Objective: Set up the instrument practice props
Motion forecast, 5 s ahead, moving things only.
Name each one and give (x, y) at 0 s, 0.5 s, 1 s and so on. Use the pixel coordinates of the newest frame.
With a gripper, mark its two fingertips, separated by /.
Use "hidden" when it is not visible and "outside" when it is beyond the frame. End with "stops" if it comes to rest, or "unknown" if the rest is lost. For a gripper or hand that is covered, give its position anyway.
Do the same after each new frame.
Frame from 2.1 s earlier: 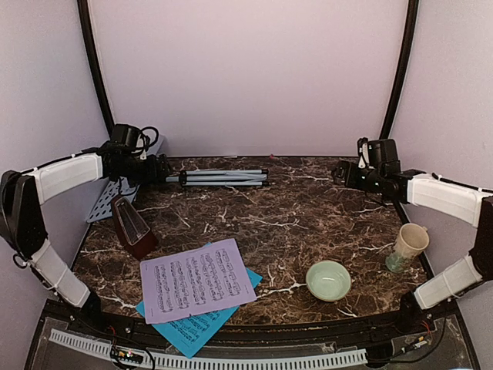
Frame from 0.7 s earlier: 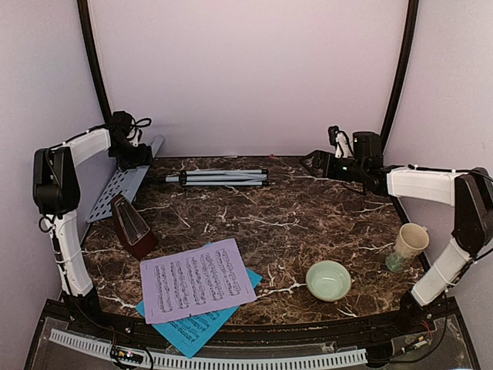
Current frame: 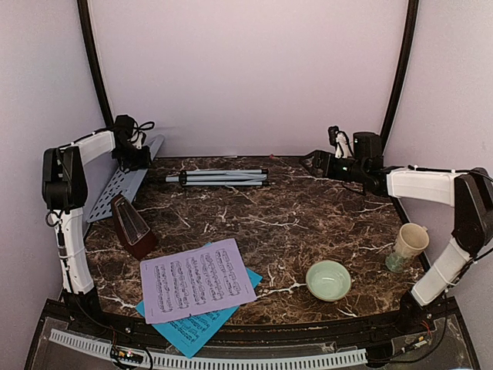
light blue music stand: (163, 179) (163, 177) (164, 171) (167, 154) (185, 128) (220, 116) (248, 111) (262, 110) (270, 110) (273, 111) (275, 116)
robot's left gripper: (147, 168)/(154, 167) (150, 168)/(150, 167) (149, 155)/(150, 155) (153, 142)/(153, 142) (171, 100)/(171, 100) (209, 99)/(210, 100) (229, 96)/(229, 97) (240, 94)/(240, 96) (246, 97)/(246, 98) stops
robot's right gripper: (300, 161)/(319, 165) (298, 164)/(317, 169) (301, 158)/(321, 163) (312, 144)/(332, 150) (320, 134)/(339, 138) (317, 122)/(334, 120) (309, 114)/(315, 110) (299, 115)/(292, 116) (282, 108)/(276, 107) (266, 116)/(262, 114) (260, 122)/(258, 120)

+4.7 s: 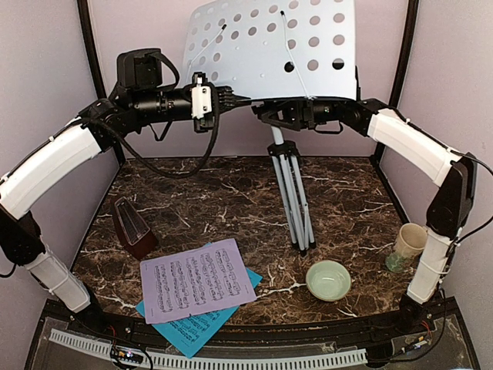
light blue music stand: (274, 112) (275, 118) (280, 112) (286, 98) (290, 85) (291, 82) (290, 84) (288, 87) (287, 91) (284, 99) (281, 110)
robot's left gripper: (249, 98)/(249, 100) (249, 89)/(249, 98) (175, 12)/(200, 56) (182, 82)/(209, 110) (223, 152)/(245, 169) (246, 166)/(261, 177) (259, 164)/(270, 170) (267, 160)/(273, 164) (264, 164)/(268, 167) (258, 159)/(262, 163) (252, 170)/(255, 174)
robot's right gripper: (263, 119)/(259, 117) (260, 120)/(258, 119) (267, 122)/(267, 122) (276, 95)/(276, 95) (281, 78)/(280, 76) (274, 88)/(271, 86) (272, 87)/(270, 84) (273, 85)/(271, 82) (269, 89)/(267, 87) (270, 92)/(268, 89) (268, 108)/(265, 105)

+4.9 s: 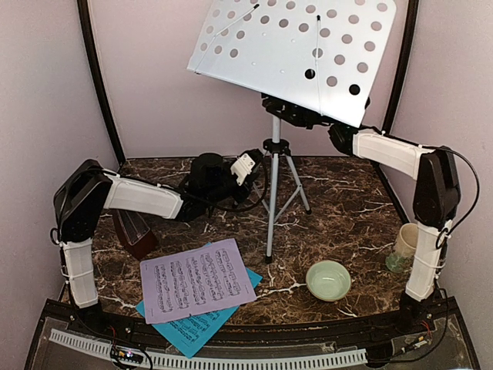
light blue music stand: (281, 110) (280, 111) (278, 112) (271, 109) (268, 109) (264, 109) (257, 108) (252, 106) stops
robot's left gripper: (253, 170)/(256, 174) (249, 168)/(252, 172) (246, 170)/(250, 173) (243, 171)/(247, 174) (241, 171)/(245, 174) (236, 171)/(240, 175) (231, 173)/(235, 176) stops
robot's right gripper: (267, 107)/(264, 104) (270, 109)/(267, 105) (270, 109)/(263, 105) (274, 113)/(261, 105) (293, 130)/(291, 130) (286, 172)/(292, 173) (275, 180)/(280, 181) (270, 167)/(278, 168) (270, 168)/(282, 166) (265, 168)/(276, 161) (261, 162)/(266, 155)

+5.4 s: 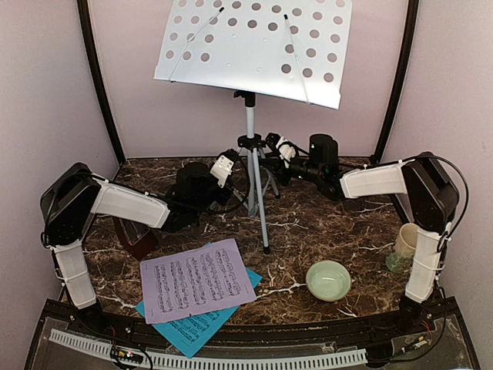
light blue music stand: (251, 105) (253, 104) (247, 103) (243, 101) (242, 101) (242, 101) (242, 101) (242, 101) (244, 101) (247, 101) (251, 102)
robot's left gripper: (229, 173)/(233, 176) (226, 172)/(230, 175) (220, 171)/(224, 174) (218, 170)/(222, 173) (220, 171)/(224, 174) (209, 182)/(225, 196) (205, 181)/(216, 193) (213, 188)/(220, 197) (213, 189)/(216, 193) stops
robot's right gripper: (261, 161)/(263, 157) (263, 161)/(264, 157) (258, 159)/(260, 155) (256, 158)/(257, 154) (266, 162)/(274, 146) (270, 177)/(284, 162) (259, 212)/(273, 203) (253, 220)/(265, 213) (259, 218)/(262, 216) (268, 219)/(271, 218) (273, 218)/(276, 216)

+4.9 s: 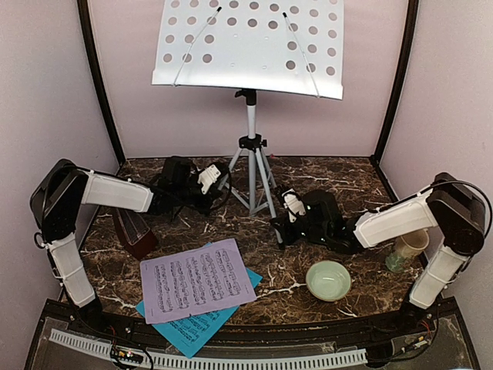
purple sheet music: (196, 281) (196, 281) (196, 281) (196, 281) (196, 281) (194, 282) (194, 281) (215, 255) (247, 216) (256, 182) (257, 170)
robot's left gripper: (216, 189)/(219, 193) (217, 182)/(220, 185) (208, 183)/(217, 193) (200, 183)/(216, 194) (197, 200)/(212, 211) (195, 193)/(211, 204) (193, 188)/(209, 199) (191, 183)/(212, 196) (180, 177)/(200, 191) (175, 184)/(190, 202) (195, 172)/(200, 187)
robot's right gripper: (273, 220)/(276, 219) (276, 211)/(279, 210) (275, 218)/(283, 213) (264, 205)/(282, 197) (232, 236)/(250, 233) (227, 244)/(243, 244) (226, 246)/(229, 246) (242, 220)/(242, 220) (277, 190)/(277, 190) (308, 154)/(308, 154) (333, 134)/(333, 134)

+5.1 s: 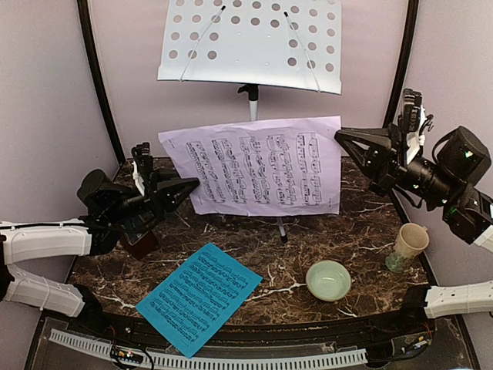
purple sheet music: (257, 168) (246, 180) (238, 195) (241, 218) (249, 236) (248, 224) (246, 168) (266, 63) (283, 30) (287, 19) (286, 20)
robot's left gripper: (196, 174)/(197, 181) (185, 159)/(185, 160) (191, 192)/(191, 193) (199, 221)/(199, 221) (201, 225)/(201, 226) (198, 209)/(198, 223) (163, 155)/(174, 177) (158, 64)/(174, 73) (181, 15)/(196, 19) (205, 25)/(217, 30) (209, 29)/(211, 30)
robot's right gripper: (337, 133)/(337, 133) (320, 165)/(344, 144) (288, 173)/(311, 144) (257, 201)/(268, 163) (258, 226)/(259, 210) (257, 218)/(257, 218) (272, 157)/(272, 157) (303, 41)/(303, 41) (319, 6)/(319, 6) outside (326, 5)/(326, 5)

